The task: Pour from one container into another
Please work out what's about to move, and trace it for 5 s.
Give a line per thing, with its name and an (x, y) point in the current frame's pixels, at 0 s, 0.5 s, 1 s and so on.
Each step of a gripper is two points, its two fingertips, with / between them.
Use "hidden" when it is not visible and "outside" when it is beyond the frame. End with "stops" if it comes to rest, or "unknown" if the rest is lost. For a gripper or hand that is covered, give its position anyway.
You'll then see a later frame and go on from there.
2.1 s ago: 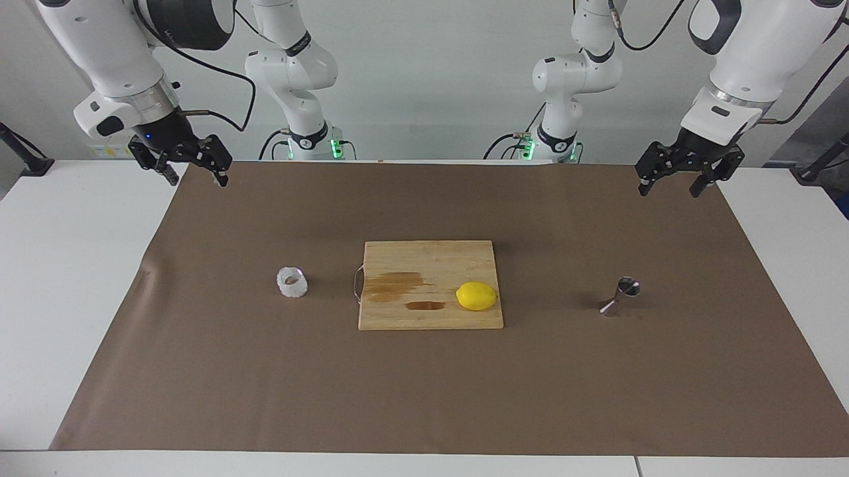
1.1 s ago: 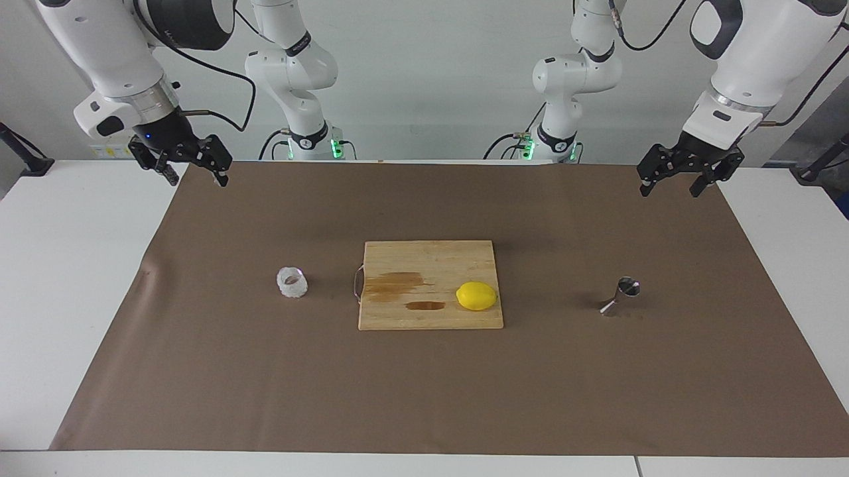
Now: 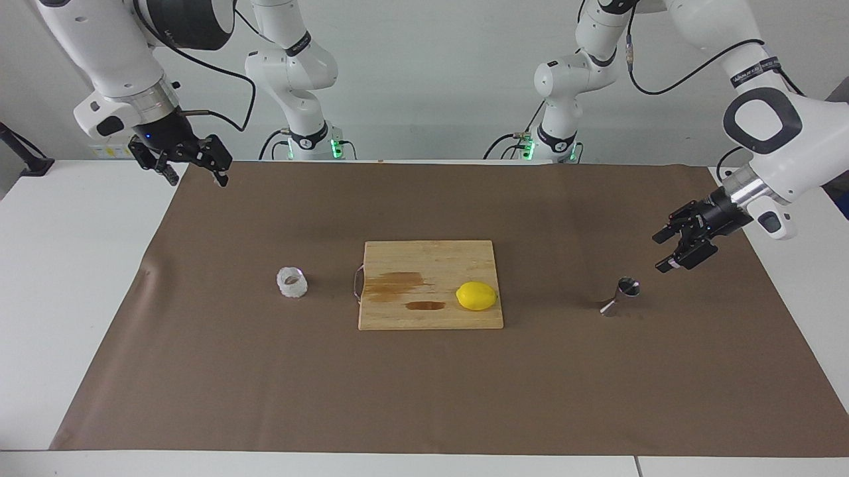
robot's left gripper: (662, 269)/(657, 243) (676, 284)/(647, 253) (662, 288)/(633, 257) (655, 292)/(626, 262) (651, 297)/(621, 268) (652, 300)/(619, 272) (649, 302)/(616, 275) (647, 303)/(613, 276) (642, 302)/(614, 280) stops

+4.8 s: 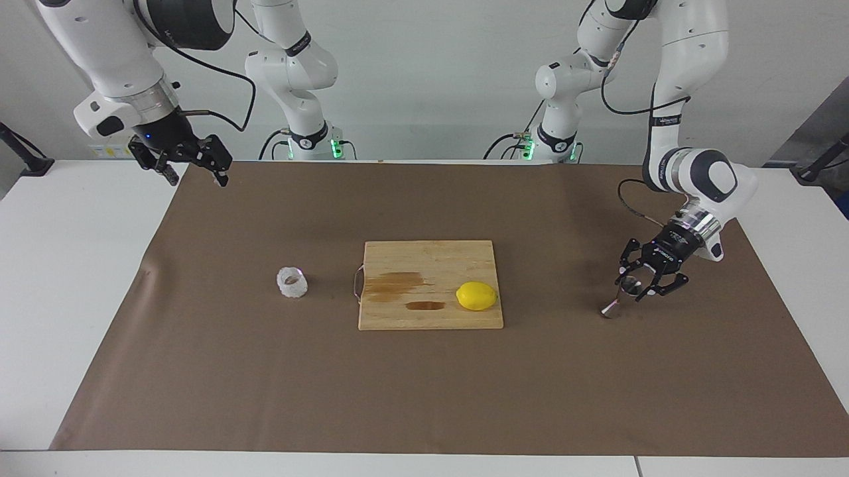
metal jigger: (621, 297) (597, 288) (534, 278) (481, 264) (450, 252) (426, 261) (413, 266) (409, 266) stops
robot's left gripper: (639, 300)/(620, 286) (614, 293)/(595, 278) (548, 286)/(530, 270) (494, 270)/(477, 255) (458, 256)/(443, 241) (433, 266)/(419, 250) (418, 272)/(406, 256) (412, 273)/(401, 257) stops

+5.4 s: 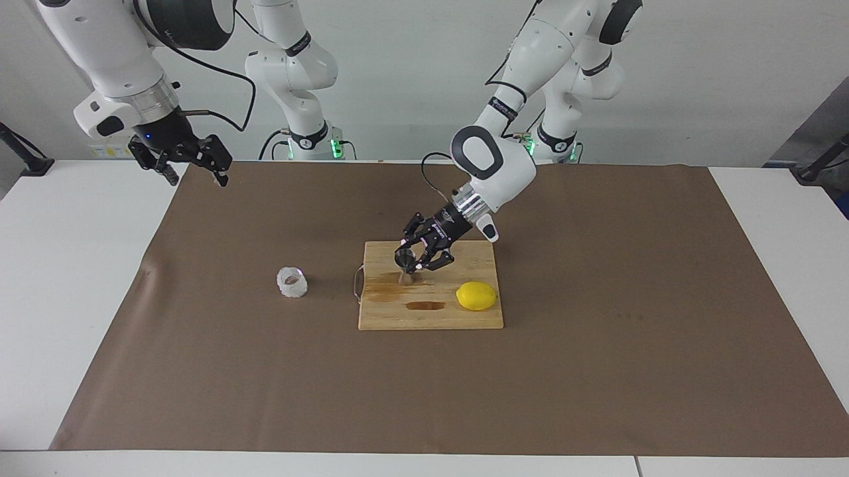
robot's left gripper: (408, 273)/(397, 257) (408, 274)/(397, 257) (411, 276)/(397, 253) (416, 277)/(397, 248) (411, 273)/(392, 244) (415, 271)/(393, 243) (445, 286)/(424, 255) (484, 286)/(476, 257) (524, 284)/(528, 259) (566, 266)/(577, 245) (592, 253)/(617, 238)
robot's right gripper: (177, 182)/(223, 182) (178, 181)/(224, 182) (179, 184)/(226, 181) (176, 190)/(224, 177) (174, 214)/(210, 186) (230, 245)/(248, 211) (246, 279)/(261, 245) (270, 293)/(282, 259) (286, 297)/(296, 263) (290, 299)/(300, 266) (297, 297)/(304, 272)

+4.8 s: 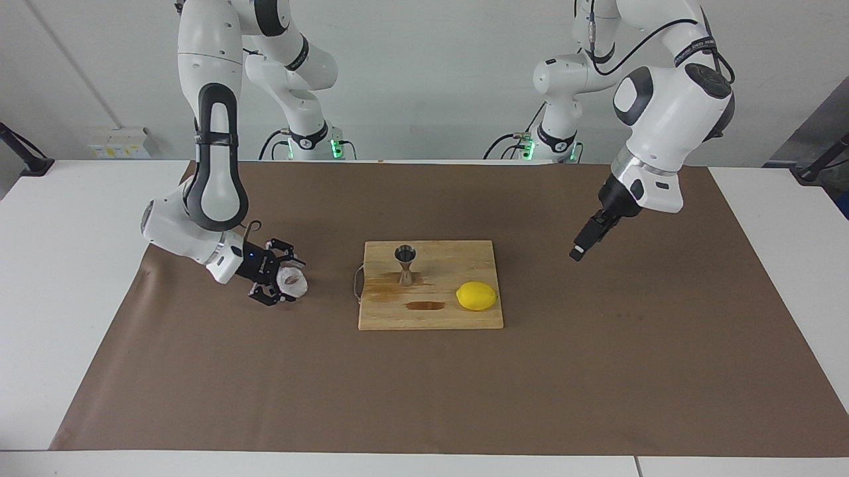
small translucent cup: (292, 282) (293, 281) (300, 278) (334, 260) (374, 245) (383, 242) (381, 244) stops
robot's left gripper: (578, 257)/(598, 240) (620, 241)/(653, 232) (646, 219)/(687, 217) (651, 192)/(696, 192) (649, 187)/(694, 187) (650, 187)/(694, 187) (650, 186)/(694, 186) stops
robot's right gripper: (295, 299)/(304, 268) (299, 295)/(304, 276) (306, 294)/(311, 277) (336, 277)/(341, 259) (371, 264)/(375, 246) (377, 261)/(382, 244) (378, 262)/(382, 245) (377, 262)/(380, 247) stops

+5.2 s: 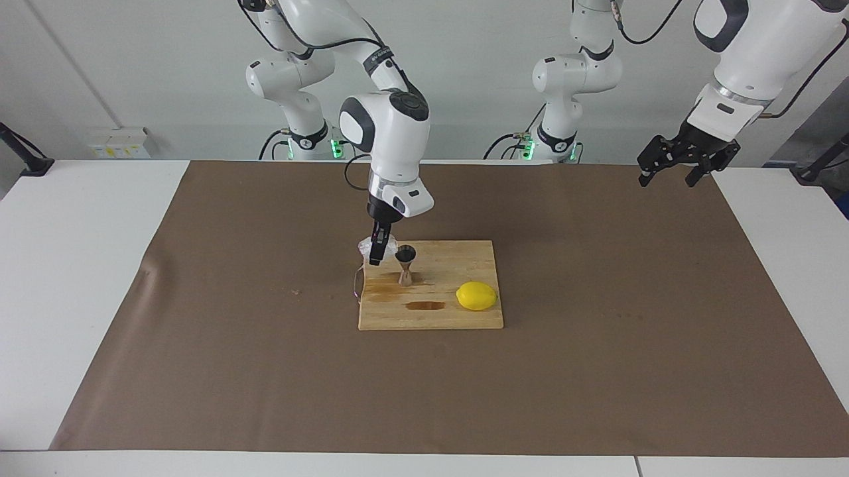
small translucent cup: (378, 248) (378, 248) (378, 248) (379, 248) (381, 248) (384, 248) (372, 250) (346, 256) (302, 268) (294, 273) (296, 280)
robot's right gripper: (374, 264)/(377, 250) (374, 264)/(377, 250) (374, 264)/(377, 250) (374, 264)/(377, 249) (377, 265)/(379, 250) (381, 265)/(384, 251) (373, 264)/(378, 249) (335, 278)/(343, 260) (304, 284)/(311, 267) (298, 290)/(304, 273) (299, 298)/(308, 274)

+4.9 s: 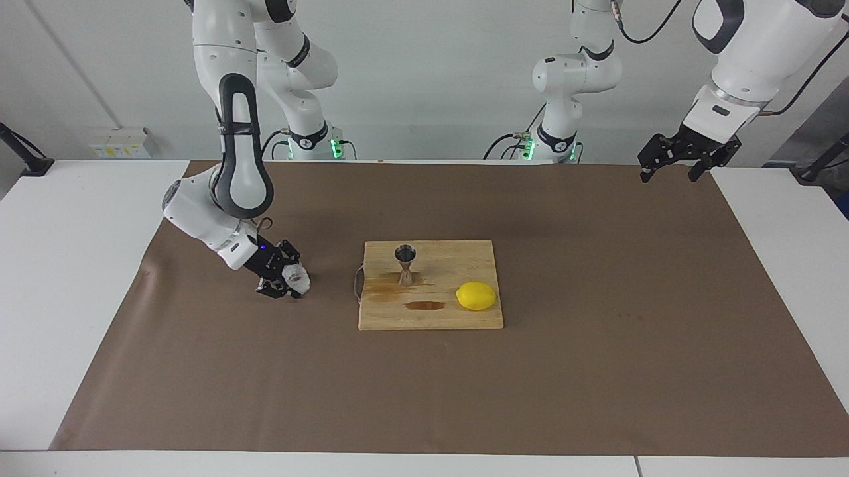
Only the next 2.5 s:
robot's right gripper: (299, 297)/(307, 276) (297, 289)/(312, 257) (289, 275)/(313, 245) (263, 257)/(296, 236) (240, 203)/(282, 194) (193, 175)/(240, 171)

